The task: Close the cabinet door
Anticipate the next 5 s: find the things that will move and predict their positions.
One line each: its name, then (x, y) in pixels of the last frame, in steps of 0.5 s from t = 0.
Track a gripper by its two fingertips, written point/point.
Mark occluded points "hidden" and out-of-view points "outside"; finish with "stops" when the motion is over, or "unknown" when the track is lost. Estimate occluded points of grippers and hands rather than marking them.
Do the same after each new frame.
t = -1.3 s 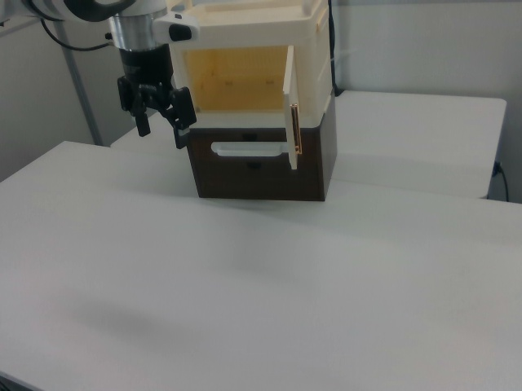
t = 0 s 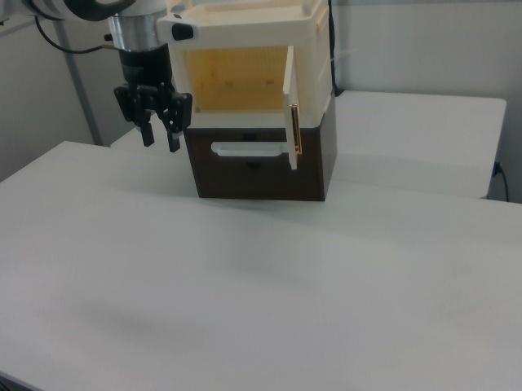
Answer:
cream cabinet door with copper handle: (291, 104) (291, 104) (291, 104) (290, 104) (289, 104) (274, 104) (256, 100) (250, 91) (244, 82) (241, 80) (238, 79)
gripper: (176, 150)/(152, 145) (202, 112)/(197, 112) (265, 65)/(261, 63) (312, 73)/(309, 70) (322, 89)/(319, 86) (295, 113)/(293, 111) (245, 107)/(244, 105) (217, 106)/(215, 105) (197, 90)/(195, 89) (200, 82)/(198, 81) (198, 77)/(197, 76)

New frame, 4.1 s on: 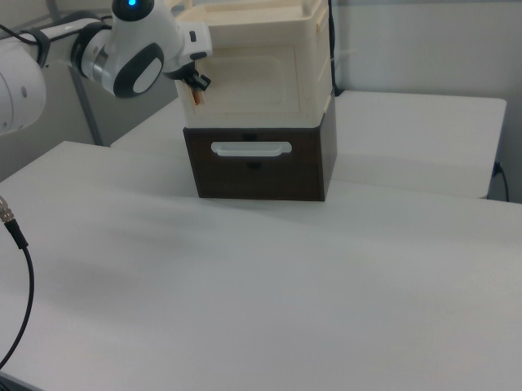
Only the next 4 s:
cream cabinet door with copper handle: (243, 81) (240, 79) (237, 78) (235, 77) stops
gripper: (197, 87)/(195, 86) (200, 81)/(198, 80) (197, 77)/(196, 76) (193, 74)/(192, 73) (192, 72)/(191, 71) (189, 92)/(187, 91) (183, 142)/(179, 141) (202, 149)/(172, 139) (207, 151)/(173, 138)

